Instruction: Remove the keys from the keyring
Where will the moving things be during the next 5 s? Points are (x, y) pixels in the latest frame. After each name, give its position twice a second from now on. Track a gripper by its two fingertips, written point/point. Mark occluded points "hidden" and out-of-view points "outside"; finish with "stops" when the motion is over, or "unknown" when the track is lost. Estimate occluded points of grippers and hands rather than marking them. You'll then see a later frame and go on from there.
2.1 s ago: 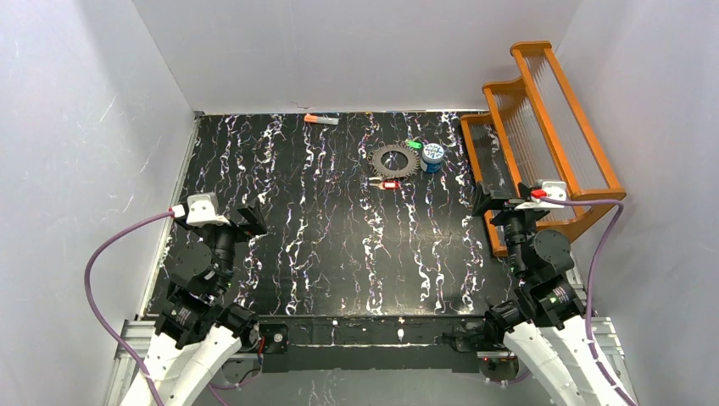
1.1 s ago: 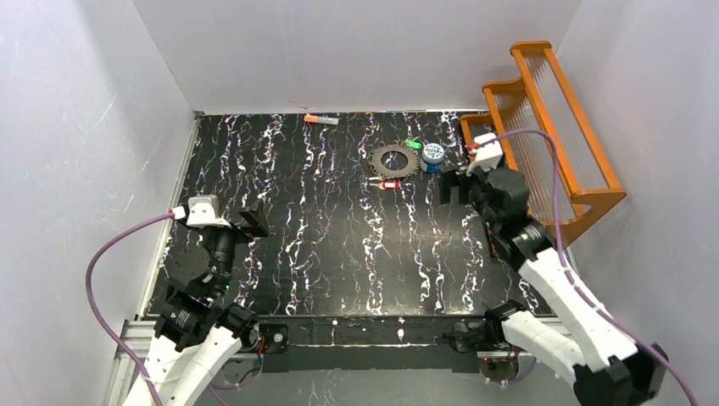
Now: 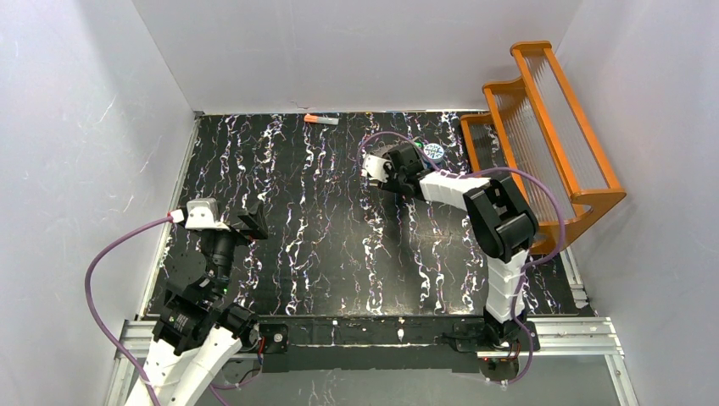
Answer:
large metal keyring disc with green tags: (394, 160) (392, 160) (387, 159) (380, 179) (378, 215) (379, 223) (379, 224) (380, 224) (383, 223) (383, 218) (379, 207)
key with red tag: (386, 185) hidden hidden hidden hidden (358, 243) (358, 243) (359, 243) (359, 243) (361, 243) (366, 239)
robot's left gripper: (217, 198)/(259, 199) (218, 199)/(260, 199) (218, 199)/(260, 200) (218, 199)/(260, 199) (226, 197)/(268, 199) (253, 195)/(291, 204) (306, 193)/(334, 204) (346, 216)/(363, 223) (356, 225)/(366, 229) (357, 225)/(367, 229) (335, 185)/(354, 197)
robot's right gripper: (402, 185)/(406, 173) (394, 176)/(397, 165) (389, 170)/(389, 170) (385, 194)/(385, 194) (381, 234)/(381, 234) (377, 242)/(393, 224) (406, 228)/(424, 230) (405, 227)/(417, 235) (397, 222)/(406, 231) (399, 224)/(400, 225) (398, 208)/(398, 208)

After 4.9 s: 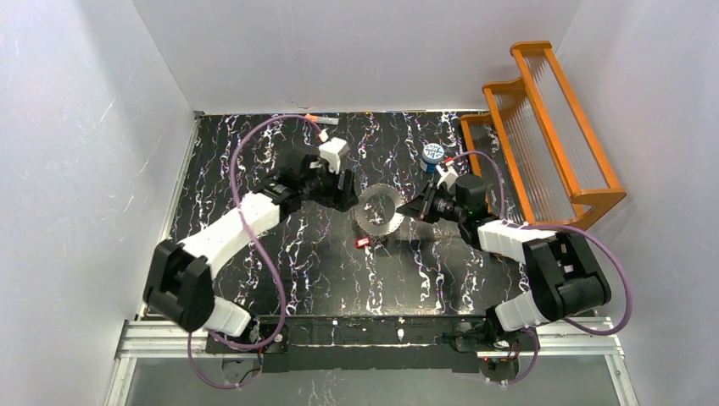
large metal keyring disc with green tags: (380, 210) (376, 190) (374, 201) (373, 205) (372, 204) (373, 196) (375, 192) (374, 193) (364, 183) stops
key with red tag: (364, 241) (379, 223) (376, 232) (373, 241) (373, 242) (368, 233) (369, 232) (369, 236) (362, 223) stops
robot's left gripper: (338, 191)/(356, 201) (318, 174)/(341, 190) (331, 178)/(349, 194) (343, 186)/(357, 200) (350, 190)/(363, 202) (358, 194)/(364, 201) (363, 195)/(364, 196) (362, 196)/(363, 197) (352, 186)/(353, 187) stops
robot's right gripper: (398, 209)/(398, 209) (397, 186)/(397, 186) (393, 193)/(393, 192) (392, 199)/(392, 198) (392, 199)/(392, 199) (395, 193)/(396, 192) (398, 189)/(398, 189) (398, 193)/(402, 188) (388, 219)/(399, 208) (374, 228)/(383, 216) (384, 211)/(396, 203)

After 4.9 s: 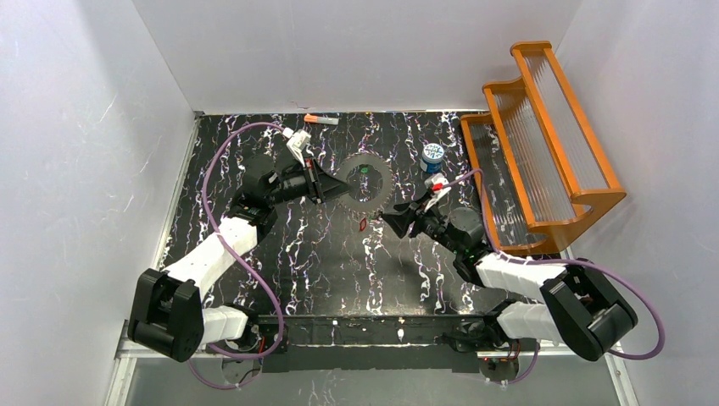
large metal keyring disc with green tags: (364, 182) (360, 176) (355, 172) (353, 169) (350, 167) (349, 167) (345, 169) (344, 171) (346, 181) (348, 184) (349, 186)
key with red tag: (363, 224) (362, 219) (361, 213) (362, 210) (363, 207) (362, 206) (362, 208) (365, 211) (364, 215) hidden hidden
robot's left gripper: (351, 185)/(353, 186) (347, 181)/(348, 181) (343, 176)/(344, 177) (342, 174)/(343, 174) (339, 173)/(341, 173) (339, 173)/(340, 173) (333, 172)/(334, 172) (333, 177)/(334, 176) (335, 186)/(336, 186) stops
robot's right gripper: (382, 213)/(394, 205) (381, 224)/(392, 215) (361, 231)/(372, 219) (350, 213)/(361, 203) (351, 207)/(358, 201) (356, 203)/(359, 200) (358, 206)/(358, 206) (363, 212)/(363, 212) (369, 220)/(369, 220) stops

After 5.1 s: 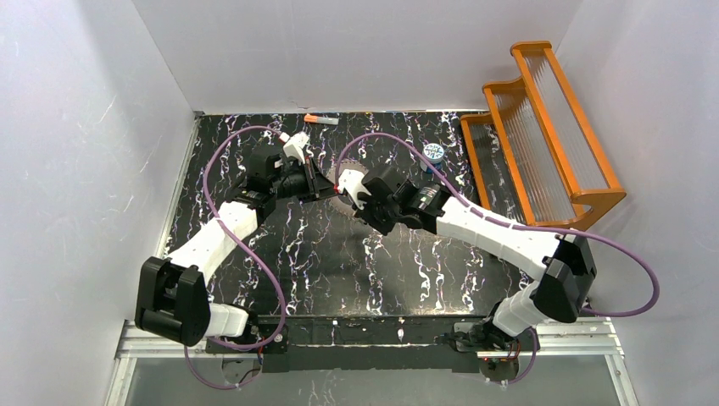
large metal keyring disc with green tags: (349, 186) (348, 188) (373, 237) stops
robot's left gripper: (336, 190)/(337, 190) (329, 189)/(334, 190) (305, 183)/(321, 186) (319, 190)/(333, 197) (349, 209)/(359, 221) (350, 213)/(359, 225) (357, 216)/(364, 232) (359, 212)/(365, 225) (356, 212)/(362, 226) (363, 215)/(367, 223) (365, 218)/(366, 220)

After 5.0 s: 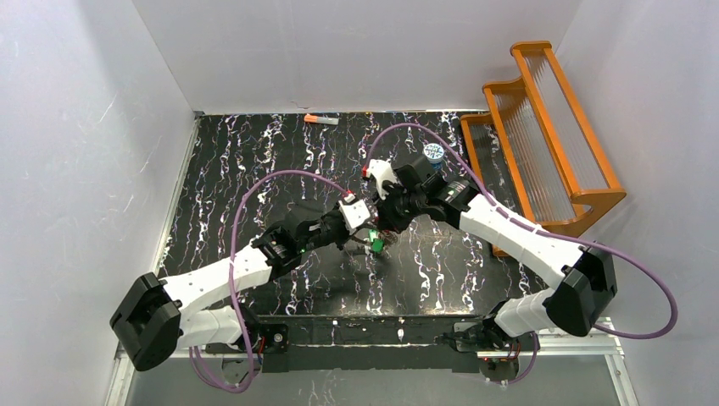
large metal keyring disc with green tags: (368, 236) (365, 236) (376, 245) stops
key with red tag: hidden (377, 218) (380, 219) (378, 221) (377, 226) (378, 228) (380, 229) stops
robot's left gripper: (365, 218)/(366, 220) (361, 215)/(362, 217) (359, 216)/(366, 230) (363, 215)/(369, 230) (366, 220)/(370, 233) (369, 228)/(371, 236) (370, 231)/(371, 234) (367, 225)/(369, 231) (366, 220)/(371, 238) (372, 222)/(374, 238) (365, 206)/(371, 221)

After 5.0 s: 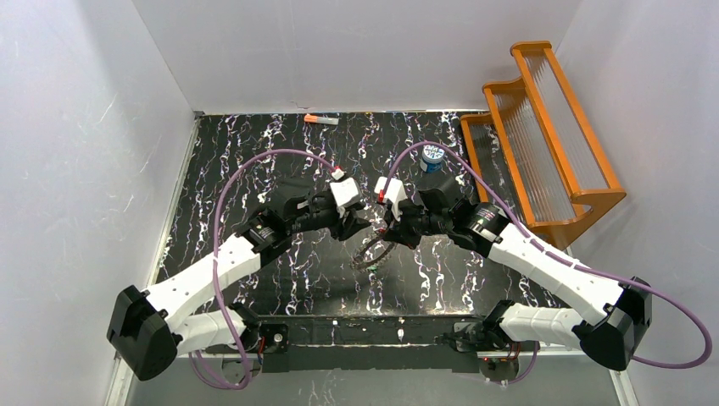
large metal keyring disc with green tags: (374, 250) (376, 252) (378, 253) (375, 252) (373, 248) (373, 245) (365, 244) (353, 240) (347, 229) (338, 217) (330, 204)
key with red tag: (383, 231) (384, 231) (384, 230) (384, 230) (386, 230) (385, 231) (389, 225) (399, 219) (403, 221) hidden hidden
robot's left gripper: (365, 206)/(371, 221) (370, 224)/(374, 239) (375, 225)/(377, 237) (378, 232)/(378, 234) (373, 224)/(373, 226) (373, 221)/(374, 223) (365, 221)/(365, 223) (350, 220)/(350, 222) (338, 201)/(339, 202) (333, 196)/(334, 197) (321, 184)/(323, 185)
robot's right gripper: (382, 236)/(382, 236) (384, 233)/(384, 233) (383, 235)/(383, 235) (385, 231)/(385, 231) (388, 233)/(388, 233) (386, 236)/(386, 236) (389, 232)/(389, 232) (403, 215)/(403, 215) (396, 216)/(400, 214) (384, 229)/(400, 220) (363, 244)/(375, 228)

